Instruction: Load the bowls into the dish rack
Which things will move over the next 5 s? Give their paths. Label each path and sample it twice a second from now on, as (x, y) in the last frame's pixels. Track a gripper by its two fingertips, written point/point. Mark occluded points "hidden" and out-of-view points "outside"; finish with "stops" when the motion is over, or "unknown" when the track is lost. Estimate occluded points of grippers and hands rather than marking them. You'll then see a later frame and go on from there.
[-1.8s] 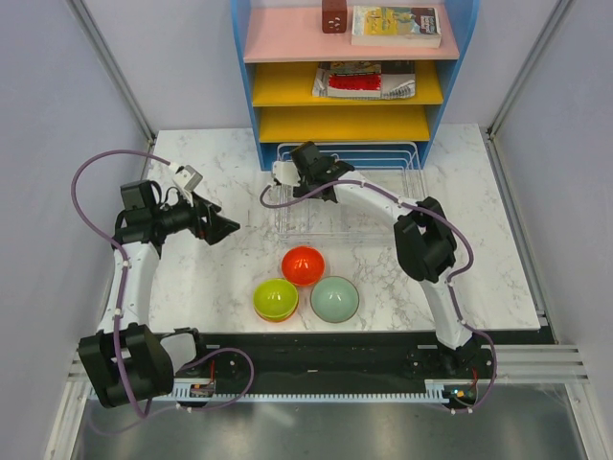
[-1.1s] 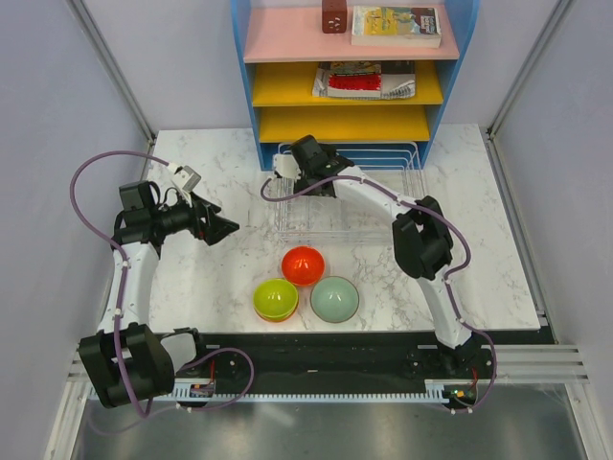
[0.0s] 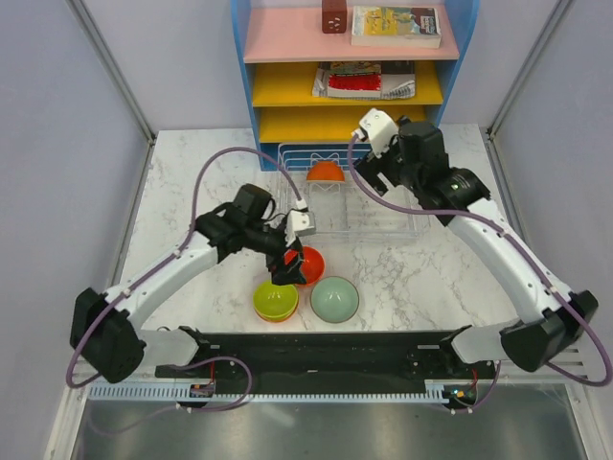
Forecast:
pale green bowl: (334, 299) (334, 299) (334, 300) (336, 304) (317, 257) (304, 225) (303, 223) (302, 221) (301, 220) (301, 220) (322, 206)
robot's left gripper: (303, 251)/(307, 280) (331, 267)/(332, 297) (337, 274)/(337, 302) (340, 287)/(340, 289) (340, 275)/(340, 275) (298, 204)/(298, 204) (301, 203)/(301, 203) (300, 201)/(300, 201) (298, 200)/(298, 200) (295, 186)/(306, 210) (251, 170)/(271, 193)
robot's right gripper: (372, 172)/(400, 143) (374, 209)/(398, 180) (386, 215)/(412, 186) (393, 212)/(421, 184) (391, 194)/(423, 168) (352, 195)/(374, 171) (320, 210)/(331, 202) (314, 219)/(319, 214) (312, 217)/(315, 215) (311, 217)/(316, 216) (326, 204)/(340, 196)

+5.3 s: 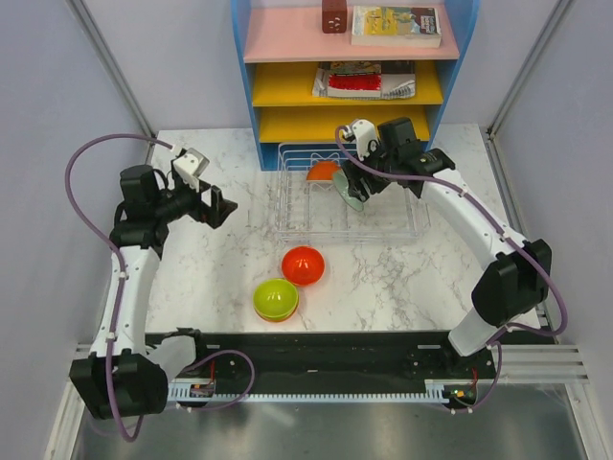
pale green bowl: (349, 190) (339, 198) (332, 208) (326, 209) (323, 210) (323, 210) (323, 210) (321, 210) (322, 209) (331, 208) (335, 208)
lime green bowl: (275, 298) (275, 298) (275, 298) (275, 298) (275, 298) (275, 298) (275, 298) (275, 298) (275, 298) (275, 298) (267, 307)
robot's left gripper: (212, 186)/(237, 204) (209, 194)/(233, 210) (210, 196)/(233, 212) (211, 198)/(233, 214) (211, 198)/(234, 214) (211, 198)/(233, 214) (213, 200)/(235, 217) (249, 229)/(262, 251) (269, 244)/(282, 266) (278, 246)/(292, 268) (289, 258)/(289, 258)
robot's right gripper: (350, 192)/(368, 176) (342, 203)/(355, 181) (336, 213)/(344, 189) (326, 213)/(332, 188) (324, 218)/(326, 193) (325, 217)/(327, 185) (321, 217)/(324, 184) (328, 195)/(346, 159) (347, 211)/(366, 178) (354, 218)/(372, 185) (354, 216)/(373, 182)

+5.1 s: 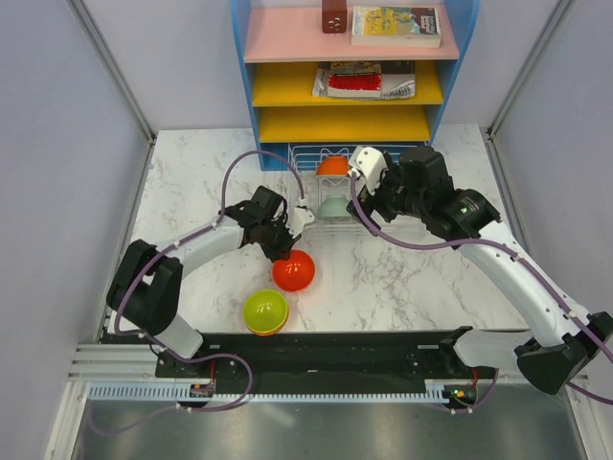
pale green bowl: (335, 208) (336, 208) (336, 208) (337, 208) (340, 209) hidden hidden (310, 227) stops
red-orange bowl: (293, 270) (291, 248) (258, 219) (235, 210) (197, 198) (193, 200) (193, 201) (196, 202) (238, 192) (282, 199) (293, 202)
orange bowl: (333, 167) (334, 167) (334, 167) (335, 167) (335, 167) (330, 169) (312, 182) (308, 185) stops
white wire dish rack: (358, 189) (359, 190) (359, 190) (360, 190) (362, 190) (356, 192) (339, 200) (335, 204) stops
robot's left gripper: (288, 257)/(288, 257) (285, 230)/(285, 230) (234, 189)/(234, 189) (218, 195)/(218, 195) (176, 190)/(176, 190) (174, 193)/(174, 193) (173, 194)/(173, 194) (180, 195)/(180, 195) (228, 180)/(228, 180) (277, 186)/(277, 186) (286, 186)/(286, 186)
robot's right gripper: (354, 215)/(373, 182) (342, 189)/(365, 164) (358, 181)/(384, 160) (325, 189)/(347, 163) (298, 219)/(314, 192) (283, 222)/(297, 193) (263, 239)/(275, 208) (262, 224)/(277, 193) (312, 170)/(334, 151) (318, 186)/(323, 186) (316, 186)/(319, 189)

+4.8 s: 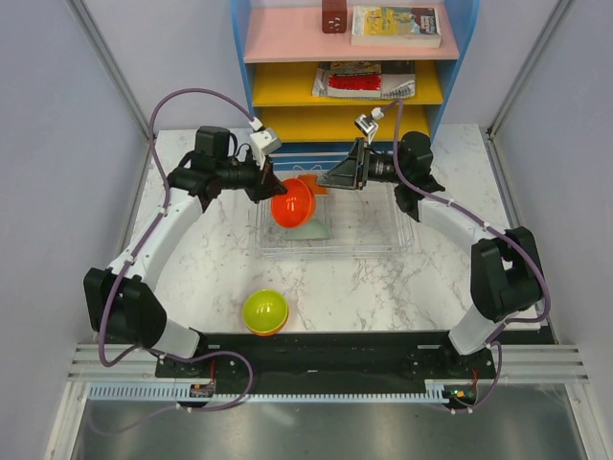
red-orange bowl: (292, 202) (294, 202) (295, 199) (296, 195) (295, 194) (300, 195) (328, 186) (370, 181) (378, 184) hidden hidden
robot's left gripper: (286, 189)/(286, 189) (289, 187)/(289, 187) (287, 184)/(287, 184) (290, 178)/(290, 178) (289, 177)/(289, 177) (277, 161)/(297, 189) (248, 201)/(266, 229) (254, 256)/(262, 285) (256, 281)/(259, 308) (257, 292)/(258, 300) (257, 291)/(257, 291)
robot's right gripper: (318, 182)/(319, 183) (313, 191)/(315, 192) (309, 201)/(314, 201) (307, 194)/(309, 196) (306, 195)/(307, 197) (306, 202)/(309, 205) (327, 175)/(344, 169) (358, 184)/(380, 169) (368, 189)/(388, 174) (368, 183)/(388, 167) (371, 182)/(390, 165)

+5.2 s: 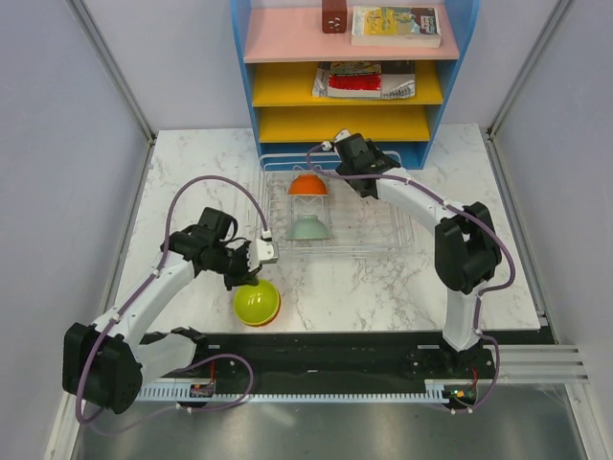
red-orange bowl: hidden (372, 178) (371, 176) (373, 179) (374, 182) (370, 189) (366, 192) (365, 192) (370, 191) stops
lime green bowl: (256, 301) (253, 300) (244, 298) (226, 273) (221, 259) (221, 253) (222, 249) (222, 245) (223, 245) (222, 241) (222, 227)
red-orange bowl: (260, 306) (257, 305) (246, 303) (230, 278) (225, 263) (224, 257) (224, 253) (224, 248) stops
robot's left gripper: (257, 282)/(257, 282) (255, 280)/(255, 280) (241, 280)/(241, 280) (218, 258)/(218, 258) (213, 241)/(213, 241) (213, 238)/(213, 238) (215, 237)/(215, 237) (214, 231)/(216, 234) (214, 230)/(215, 231) (213, 230)/(213, 230) (209, 210)/(209, 210)
robot's right gripper: (370, 183)/(388, 166) (363, 193)/(378, 175) (362, 189)/(377, 171) (365, 192)/(378, 174) (367, 193)/(381, 174) (362, 203)/(380, 180) (349, 201)/(369, 178) (349, 197)/(370, 174) (364, 187)/(385, 165) (369, 181)/(391, 160) (353, 180)/(379, 161)

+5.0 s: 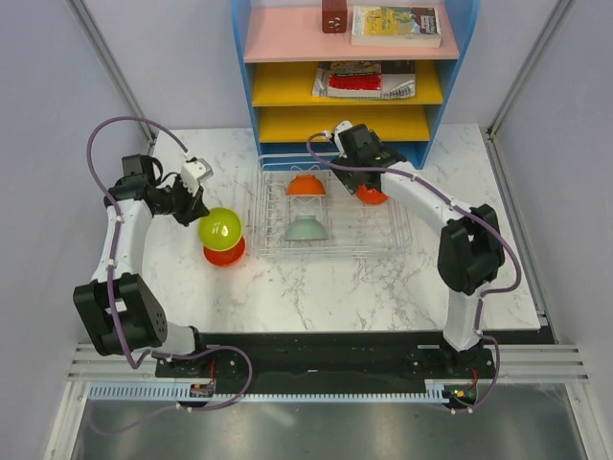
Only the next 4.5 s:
lime green bowl: (219, 229) (246, 202) (286, 191) (291, 193) (293, 195) (293, 195) stops
robot's left gripper: (208, 212)/(208, 212) (239, 182)/(239, 182) (282, 170)/(282, 170) (288, 173)/(288, 173) (289, 174)/(289, 174) (289, 174)/(289, 174) (291, 174)/(291, 174) (293, 175)/(293, 175) (293, 173)/(293, 173) (290, 167)/(296, 192)
robot's right gripper: (356, 181)/(382, 161) (303, 194)/(322, 183) (298, 206)/(309, 203) (299, 202)/(310, 200) (305, 201)/(317, 198) (306, 194)/(315, 192) (304, 193)/(313, 193) (303, 195)/(309, 199) (305, 196)/(307, 201) (305, 200)/(307, 204)

